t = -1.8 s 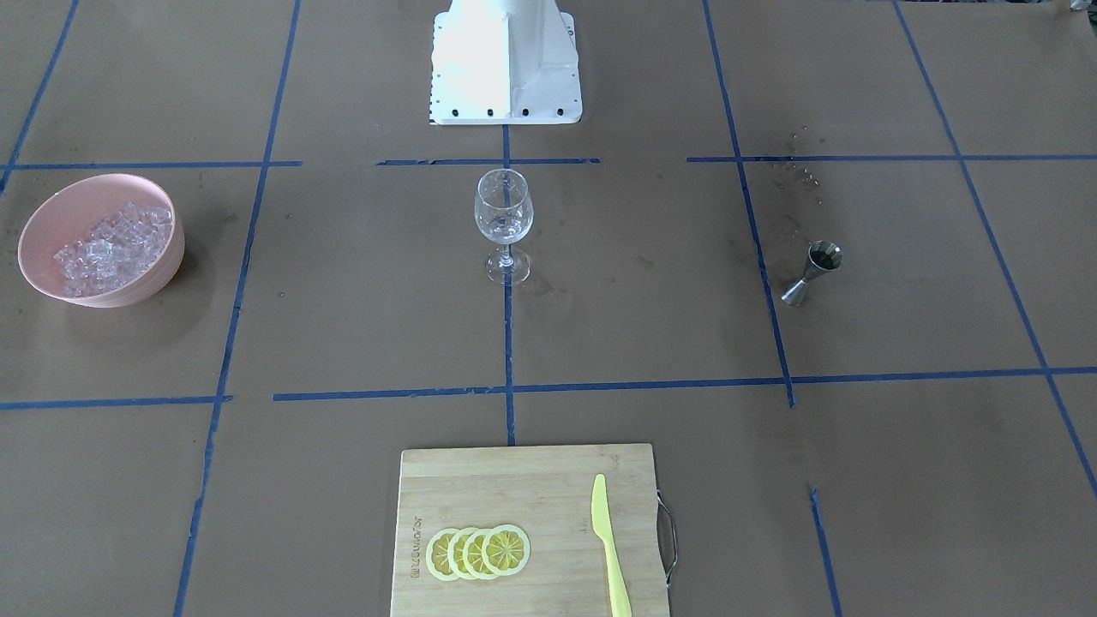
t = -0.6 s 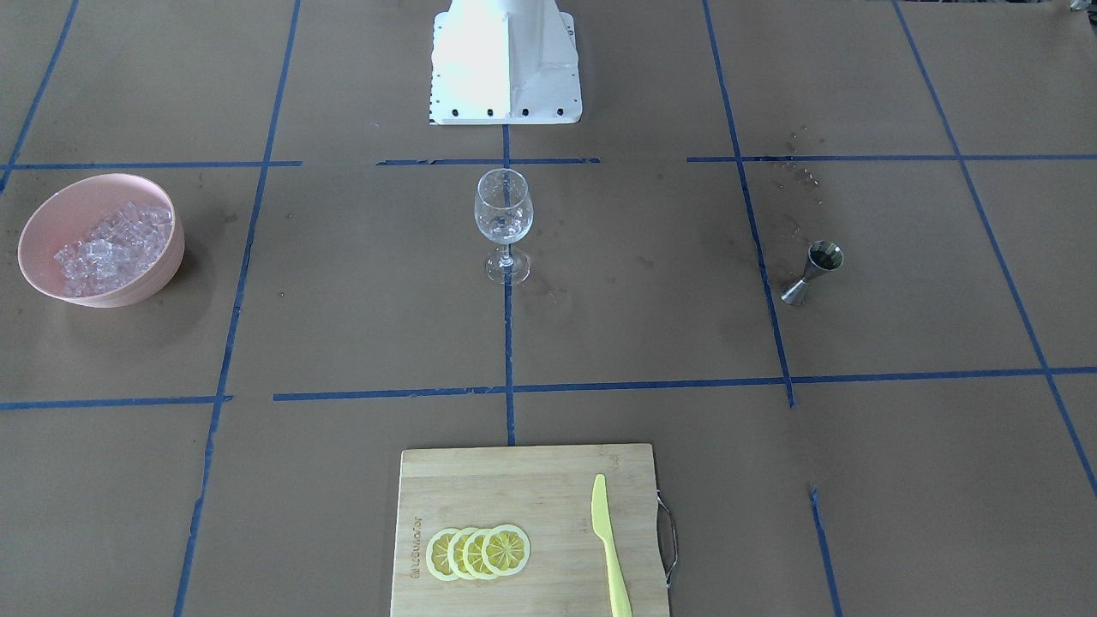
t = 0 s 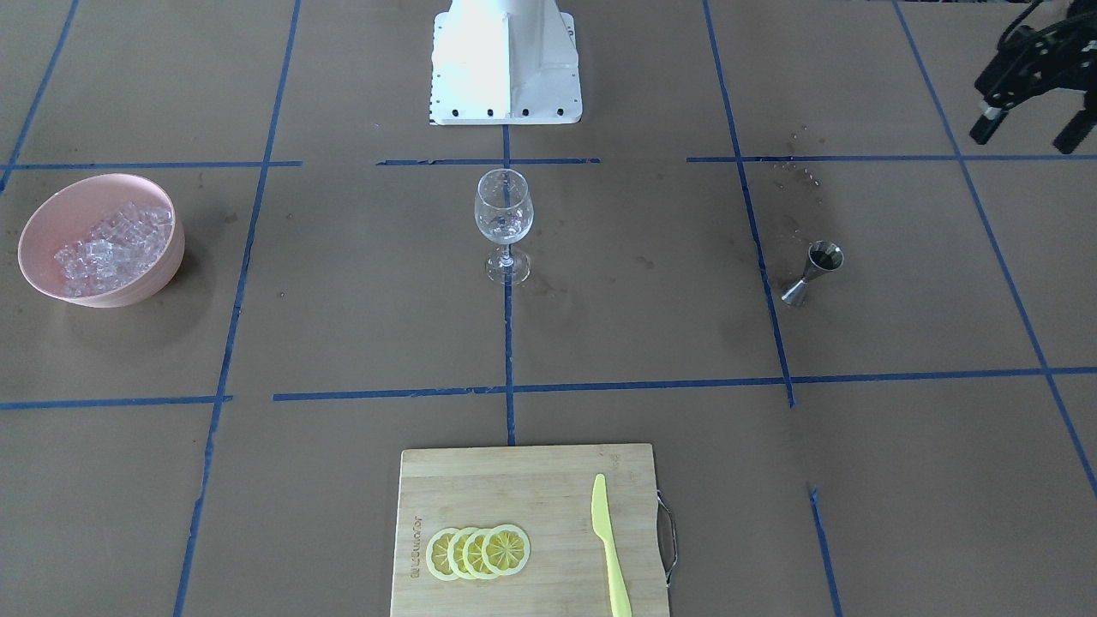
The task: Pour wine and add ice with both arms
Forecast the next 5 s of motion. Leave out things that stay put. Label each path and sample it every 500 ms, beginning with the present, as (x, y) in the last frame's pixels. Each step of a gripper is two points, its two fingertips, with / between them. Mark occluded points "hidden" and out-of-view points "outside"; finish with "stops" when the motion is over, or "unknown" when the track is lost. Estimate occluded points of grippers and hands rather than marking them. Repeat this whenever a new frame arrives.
robot's left gripper: (1061, 149)/(983, 140) (928, 164)/(865, 158) (870, 168)/(813, 167) (845, 178)/(788, 180) (839, 218)/(782, 224) (825, 240)/(769, 247) (827, 249)/(772, 257) (833, 263)/(778, 273) (838, 273)/(784, 284) (833, 281)/(793, 289) (827, 286)/(794, 293)

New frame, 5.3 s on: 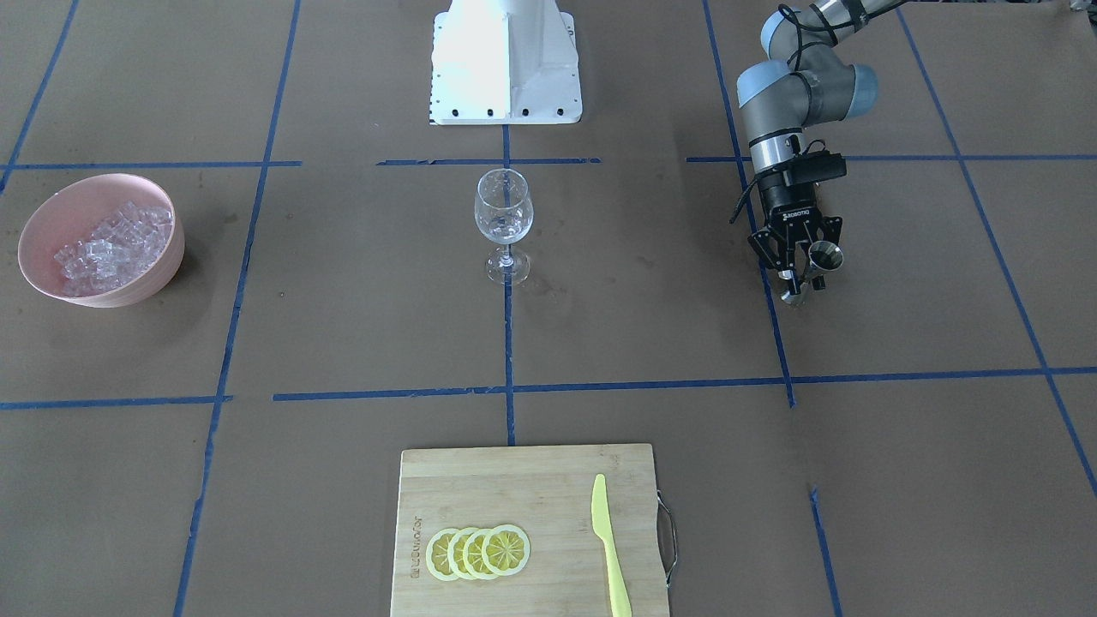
steel jigger: (812, 271) (818, 269) (822, 267) (800, 256) (778, 245) (748, 225) (711, 196) (664, 176) (615, 158) (587, 151) (577, 152)
robot's left gripper: (821, 289)/(797, 294) (820, 293)/(807, 295) (826, 290)/(812, 292) (816, 283)/(801, 283) (795, 280)/(778, 281) (755, 252)/(737, 251) (718, 228)/(700, 225) (667, 219)/(649, 217) (613, 192)/(596, 190) (600, 181)/(585, 181) (578, 183)/(565, 185)

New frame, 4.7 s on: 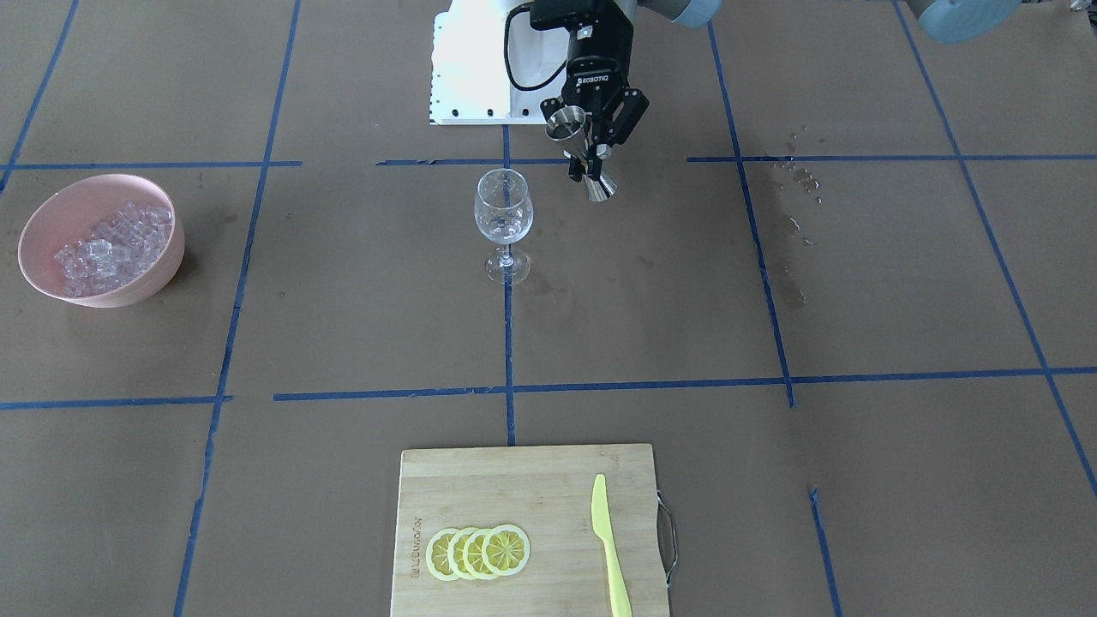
steel jigger: (579, 151) (574, 154) (569, 156) (564, 159) (563, 163) (563, 167) (562, 170) (562, 172) (570, 175) (613, 185) (656, 195)
robot's left gripper: (592, 180)/(577, 181) (574, 184)/(562, 186) (573, 183)/(564, 186) (575, 183)/(568, 188) (571, 181)/(567, 187) (571, 184)/(568, 190) (570, 190)/(568, 196) (571, 192)/(569, 199) (571, 191)/(569, 197) (587, 195)/(583, 202) (650, 214)/(644, 220)

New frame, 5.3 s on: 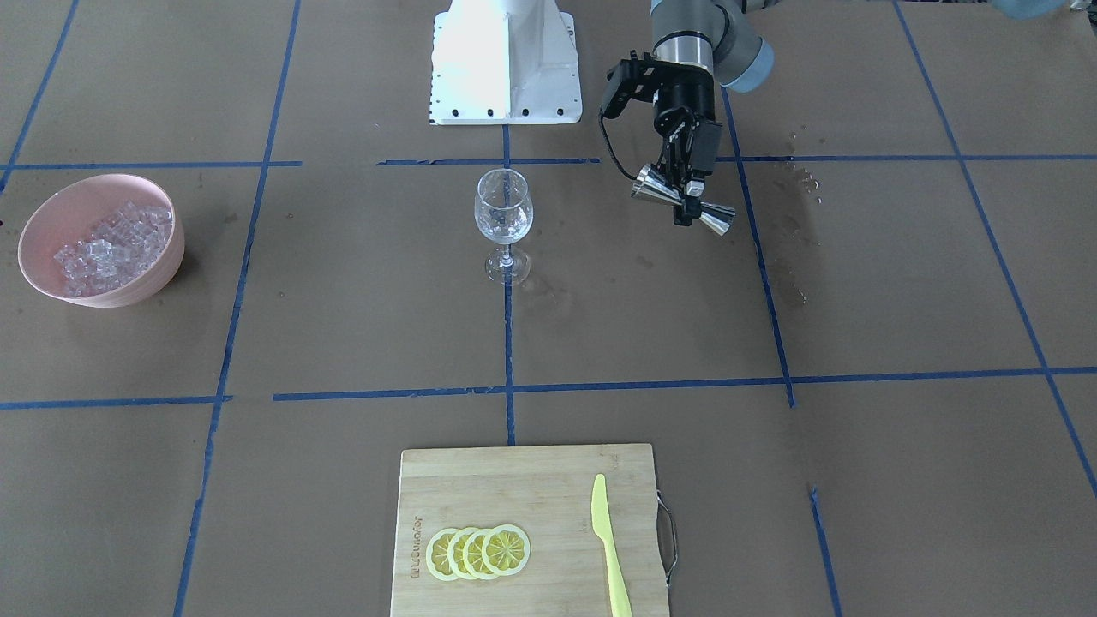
steel jigger: (682, 201) (721, 202) (760, 203) (794, 203) (815, 201) (835, 198) (843, 197) (844, 197) (845, 197) (844, 199) (835, 211)
robot's left gripper: (692, 218)/(684, 224) (746, 224)/(735, 229) (763, 234)/(749, 236) (811, 228)/(796, 230) (846, 223)/(830, 225) (852, 224)/(836, 225) (855, 224)/(838, 225) (855, 224)/(839, 225) (855, 224)/(839, 225) (853, 224)/(837, 225) (853, 233)/(837, 233)
robot's right gripper: outside (2, 235)/outside (13, 236)/outside (43, 239)/outside (87, 233)/(14, 240) (118, 238)/(53, 245) (124, 247)/(68, 253) (121, 251)/(78, 256) (112, 253)/(92, 255) (115, 248)/(95, 251) (112, 241)/(91, 244)

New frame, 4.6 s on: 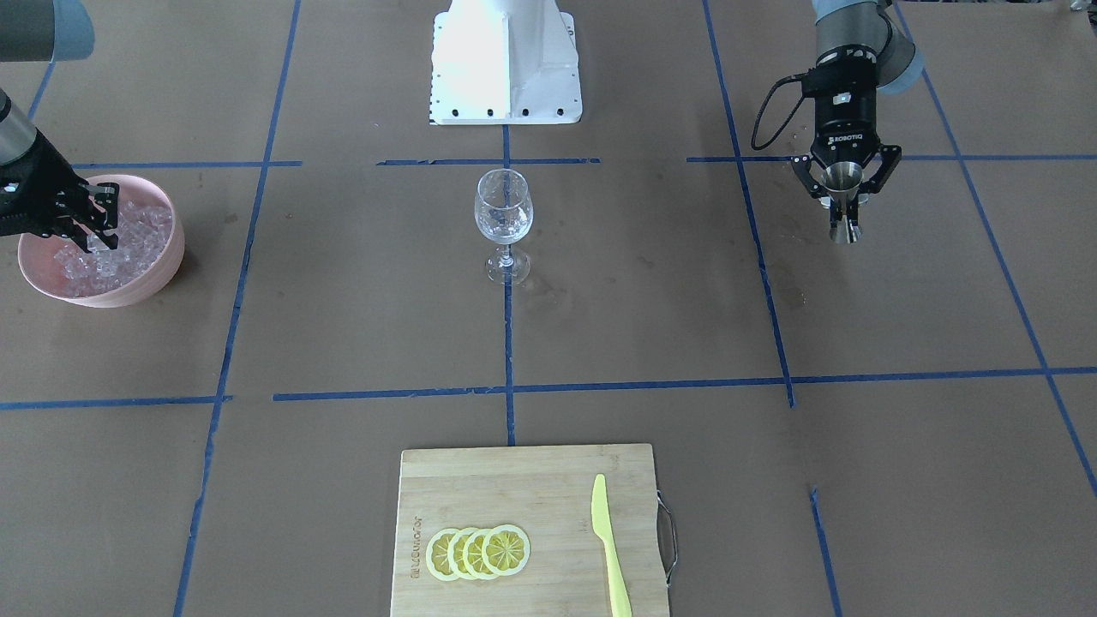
steel jigger: (843, 199) (833, 214) (823, 229) (815, 238) (810, 242) (804, 244) stops
clear ice cube: (99, 243) (101, 233) (102, 223) (105, 216) (111, 211) (116, 208) (118, 207) (119, 207) (181, 190) (242, 174) (310, 160)
robot's left gripper: (853, 224)/(836, 225) (852, 236)/(837, 236) (832, 253)/(817, 253) (814, 262)/(801, 261) (811, 265)/(797, 264) (807, 267)/(793, 266) (801, 267)/(786, 266) (822, 261)/(770, 258) (820, 254)/(762, 246) (816, 244)/(761, 234) (825, 218)/(772, 204)
robot's right gripper: (115, 247)/(95, 250) (110, 239)/(89, 243) (117, 226)/(97, 231) (123, 217)/(103, 221) (133, 215)/(113, 219) (136, 213)/(117, 217) (138, 213)/(118, 217) (138, 213)/(118, 217) (153, 204)/(134, 208) (236, 182)/(218, 187) (333, 155)/(315, 161)

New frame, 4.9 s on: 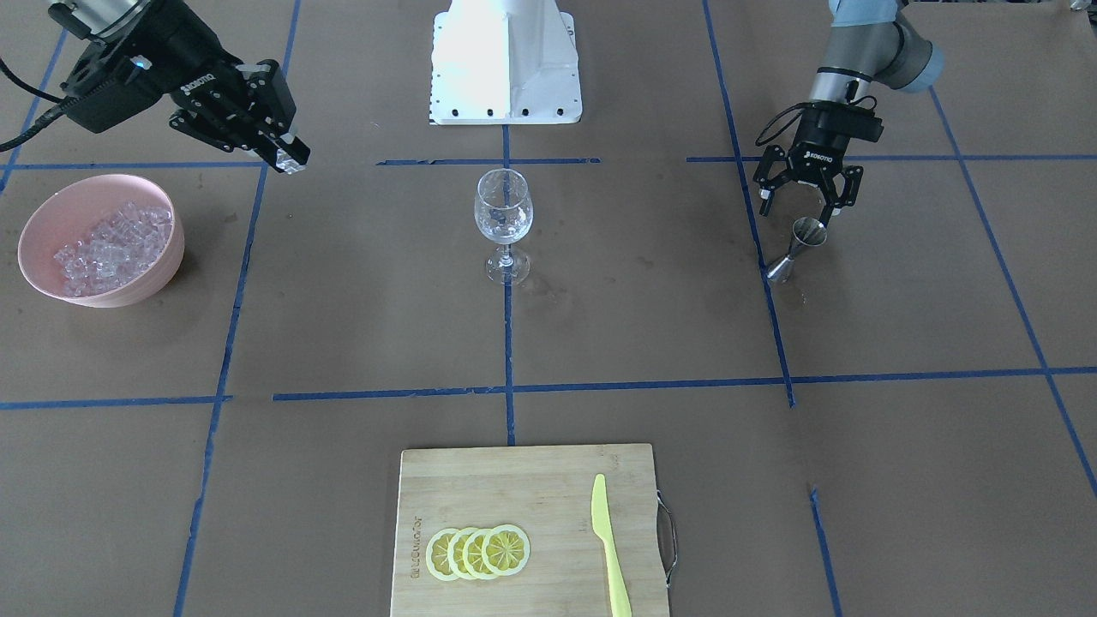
clear ice cube: (290, 161) (378, 155) (463, 150) (477, 175) (490, 199) (504, 224) stops
robot's left gripper: (819, 229)/(765, 215) (821, 190)/(770, 174) (798, 159)/(746, 144) (796, 144)/(743, 130) (798, 130)/(743, 117) (812, 115)/(755, 104) (870, 131)/(803, 122) (957, 178)/(877, 166) (1082, 260)/(991, 244) outside/(1062, 264) outside
robot's right gripper: (311, 161)/(294, 168) (405, 142)/(387, 149) (480, 150)/(462, 156) (507, 169)/(489, 174) (512, 176)/(493, 182) (529, 168)/(472, 184) (504, 169)/(436, 186) (416, 212)/(340, 228) (266, 291)/(181, 306) (74, 333)/outside outside

